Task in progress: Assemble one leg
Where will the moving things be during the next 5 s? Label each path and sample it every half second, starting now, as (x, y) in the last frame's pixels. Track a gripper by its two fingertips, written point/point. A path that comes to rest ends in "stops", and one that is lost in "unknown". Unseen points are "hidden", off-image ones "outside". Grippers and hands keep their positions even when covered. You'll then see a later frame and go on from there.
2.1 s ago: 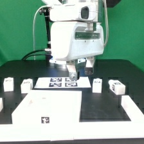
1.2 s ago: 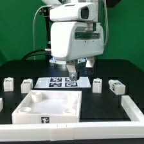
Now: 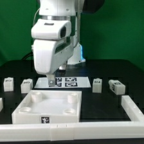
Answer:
white square tabletop: (51, 106) (51, 106) (51, 106) (50, 106) (49, 106) (62, 108) (78, 109) (90, 110) (91, 111) (95, 111) (98, 111)
robot gripper: (53, 86)/(61, 76) (50, 96)/(56, 84) (50, 101)/(55, 90) (51, 100)/(54, 93) (51, 98)/(53, 95) (62, 99)/(63, 96) (76, 100)/(76, 97) (86, 101)/(86, 98) (86, 101)/(86, 98) (90, 101)/(90, 99) (93, 104)/(92, 97)

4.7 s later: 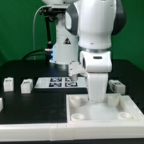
robot gripper: (93, 102)/(92, 99) (93, 105)/(92, 96) (92, 101)/(92, 90) (92, 92)/(95, 83) (90, 88)/(102, 80) (95, 84)/(115, 78) (109, 81)/(131, 77) (108, 81)/(131, 77) (105, 82)/(128, 79) (105, 87)/(128, 84) (109, 89)/(125, 86)

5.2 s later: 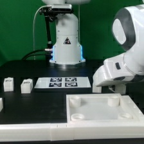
white table leg with tags: (118, 87) (118, 87) (115, 80) (117, 78) (113, 74) (106, 71) (115, 77) (126, 84) (124, 88) (127, 94) (129, 97)
robot gripper: (112, 89)/(122, 87) (112, 89)/(122, 87) (110, 82)/(120, 80) (112, 80)/(122, 78) (106, 76)/(117, 74) (99, 72)/(111, 71) (108, 78)/(120, 76) (118, 86)/(130, 83) (115, 90)/(128, 88) (117, 95)/(131, 92) (120, 98)/(133, 95)

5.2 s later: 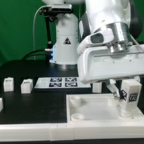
white table leg with tags: (130, 97) (129, 98) (127, 100) (126, 101) stops
robot gripper: (120, 99)/(134, 96) (118, 101)/(135, 97) (116, 103)/(136, 98) (113, 104)/(137, 99) (112, 103)/(138, 98) (112, 102)/(139, 97) (112, 102)/(140, 97) (114, 102)/(140, 95) (119, 100)/(134, 96) (119, 100)/(134, 97) (118, 96)/(134, 101)

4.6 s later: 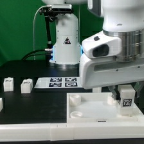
robot gripper: (119, 100)/(134, 98) (117, 96)/(134, 101) (114, 95)/(139, 103) (113, 97)/(141, 101) (114, 101)/(140, 96) (118, 101)/(135, 96) (117, 100)/(134, 100) (117, 97)/(133, 104) (115, 95)/(139, 105) (112, 99)/(142, 102) (111, 105)/(140, 98)

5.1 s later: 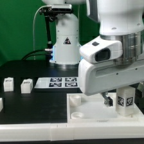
robot gripper: (111, 106)/(139, 97) (117, 104)/(134, 99) (117, 102)/(134, 102) (117, 99)/(134, 106) (115, 99)/(139, 104) (113, 100)/(143, 103) (113, 104)/(141, 99) (119, 103)/(134, 101) (118, 102)/(132, 105) (117, 100)/(130, 108) (116, 99)/(133, 108)

